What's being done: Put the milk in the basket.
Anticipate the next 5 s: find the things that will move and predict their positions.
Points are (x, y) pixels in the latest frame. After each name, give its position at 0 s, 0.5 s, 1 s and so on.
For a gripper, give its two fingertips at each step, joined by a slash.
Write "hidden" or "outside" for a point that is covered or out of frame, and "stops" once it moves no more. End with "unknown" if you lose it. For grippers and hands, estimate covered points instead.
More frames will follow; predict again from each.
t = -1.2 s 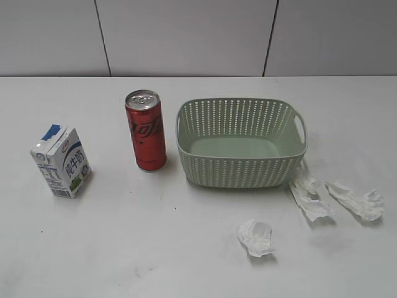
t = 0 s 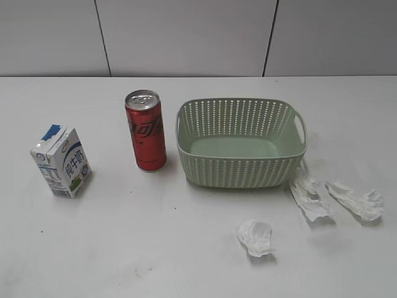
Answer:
white and blue milk carton: (61, 161) (61, 161) (61, 161) (61, 161) (61, 161) (55, 157) (47, 141) (89, 29) (177, 51) (235, 104) (238, 129)
robot's left gripper: outside outside outside (14, 100)/(49, 113) (41, 142)/(72, 154) (53, 150)/(71, 157) (39, 134)/(54, 141) (69, 0)/(85, 9) (172, 25)/(186, 37) (241, 94)/(252, 106) (241, 125)/(250, 138)

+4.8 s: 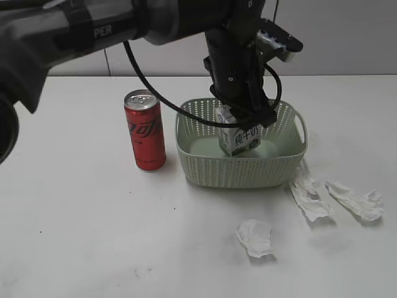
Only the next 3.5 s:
white and blue milk carton: (238, 127) (238, 132) (238, 138) stops
robot's left gripper: (241, 115)/(251, 127) (240, 125)/(250, 140) (235, 75)/(260, 103) outside/(132, 3) outside outside outside outside

